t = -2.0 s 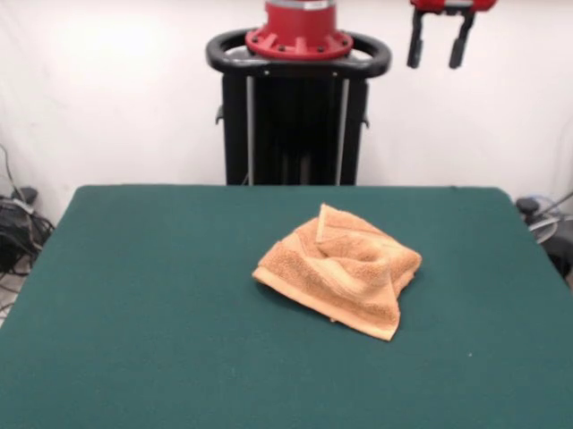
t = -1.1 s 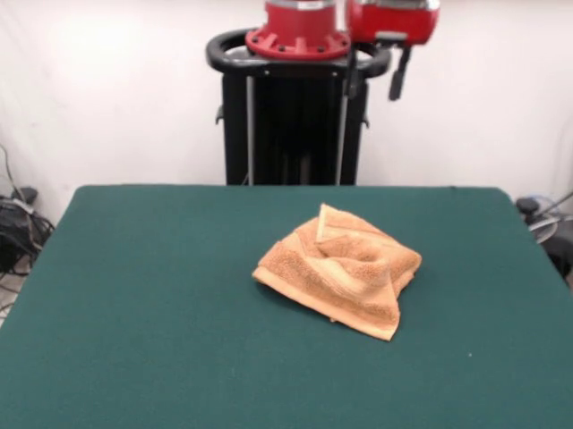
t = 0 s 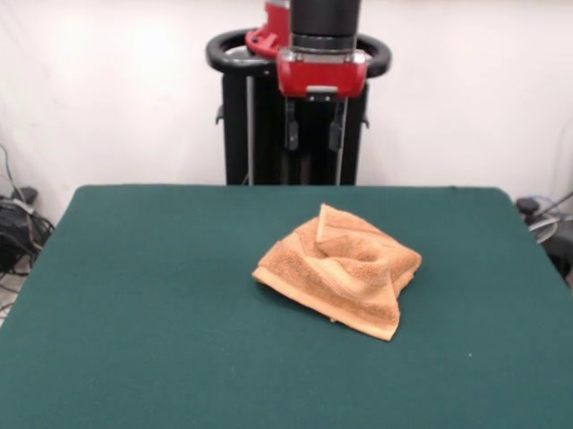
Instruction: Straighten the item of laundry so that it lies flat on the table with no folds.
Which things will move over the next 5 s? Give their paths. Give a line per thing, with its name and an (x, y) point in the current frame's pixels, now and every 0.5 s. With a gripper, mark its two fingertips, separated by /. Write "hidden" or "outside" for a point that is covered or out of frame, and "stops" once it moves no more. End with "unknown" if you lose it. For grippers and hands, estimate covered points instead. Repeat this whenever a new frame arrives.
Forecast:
gripper: (332, 145)/(302, 146) (351, 153)/(322, 157) (367, 163)/(340, 169) (368, 166)/(343, 173) (370, 177)/(343, 183) (355, 183)/(326, 187) (336, 189)/(309, 192) (331, 193)/(305, 196) (327, 196)/(301, 200) (343, 203)/(317, 208) (359, 203)/(333, 210)

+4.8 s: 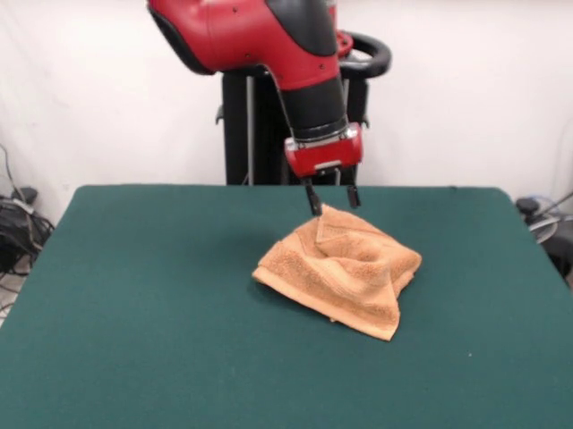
gripper: (354, 204)/(328, 210) (364, 203)/(339, 209) (368, 200)/(342, 206) (360, 198)/(335, 203) (352, 197)/(328, 201) (349, 196)/(324, 200) (348, 198)/(324, 202) (345, 199)/(321, 204) (343, 206)/(319, 211) (339, 208)/(315, 213) (349, 210)/(326, 217)

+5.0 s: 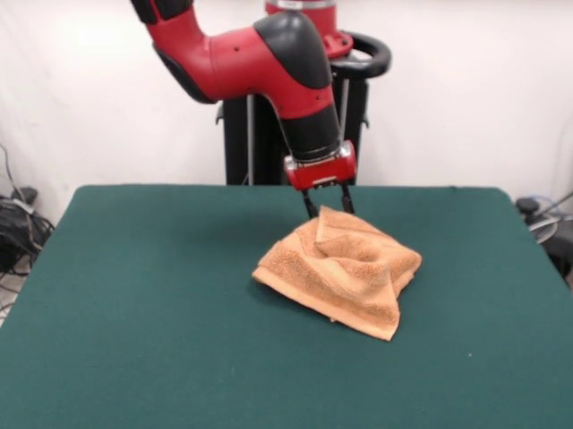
orange towel: (342, 269) (342, 269) (342, 272) (341, 275) (340, 276) (340, 277) (343, 282) (347, 289) (350, 290) (351, 290) (348, 285)
gripper: (349, 210)/(325, 217) (358, 212)/(334, 219) (357, 211)/(334, 219) (354, 211)/(329, 219) (351, 211)/(326, 218) (349, 210)/(324, 217) (359, 212)/(333, 220) (370, 216)/(344, 224) (372, 216)/(360, 220) (368, 214)/(368, 214) (362, 209)/(362, 209)

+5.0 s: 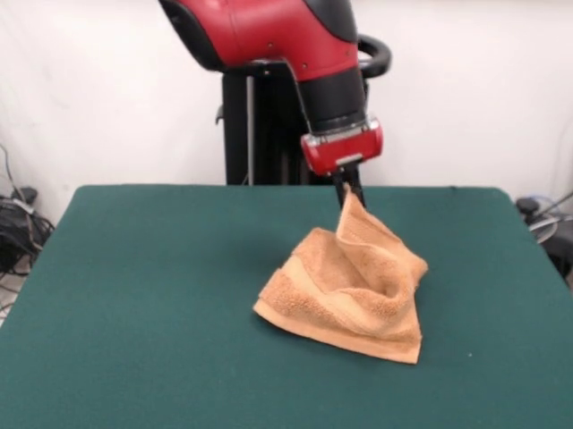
orange towel: (348, 285) (318, 249) (293, 223) (302, 238) (321, 253) (315, 251) (287, 238) (214, 221) (135, 209) (133, 210) (131, 214)
gripper: (361, 209)/(361, 209) (316, 141)/(316, 141) (279, 106)/(279, 106) (320, 149)/(320, 149) (360, 180)/(360, 180) (320, 178)/(320, 178) (294, 137)/(294, 137) (200, 86)/(200, 86) (133, 61)/(133, 61) (133, 52)/(133, 52) (126, 56)/(126, 56)

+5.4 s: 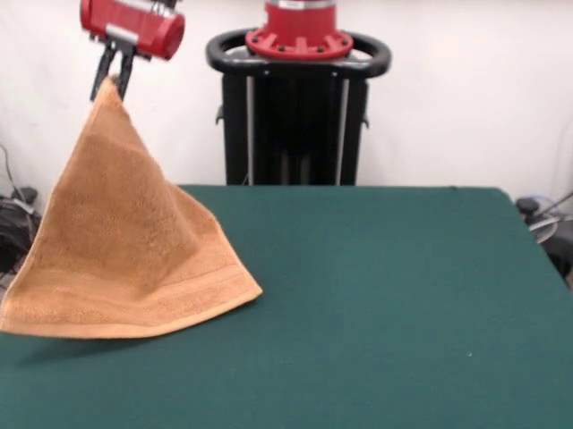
orange towel: (118, 241) (127, 257) (135, 263) (134, 261) (135, 265) (144, 264) (148, 262) (148, 262) (147, 263) (145, 265) (141, 267)
gripper: (110, 107)/(110, 107) (154, 157)/(154, 157) (187, 158)/(187, 158) (184, 153)/(184, 153) (174, 174)/(174, 174) (221, 194)/(221, 194) (242, 191)/(242, 191) (239, 188)/(239, 188) (233, 195)/(233, 195) (221, 197)/(221, 197) (193, 195)/(193, 195)

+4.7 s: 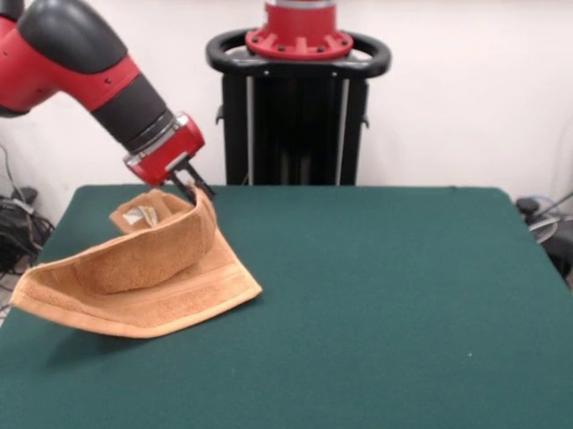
orange towel: (144, 265) (139, 269) (132, 273) (123, 277) (113, 277) (106, 277) (96, 283) (91, 286) (88, 288) stops
gripper: (213, 197)/(213, 197) (178, 194)/(178, 194) (143, 193)/(143, 193) (98, 198)/(98, 198) (52, 197)/(52, 197) (3, 195)/(3, 195) outside outside outside outside outside

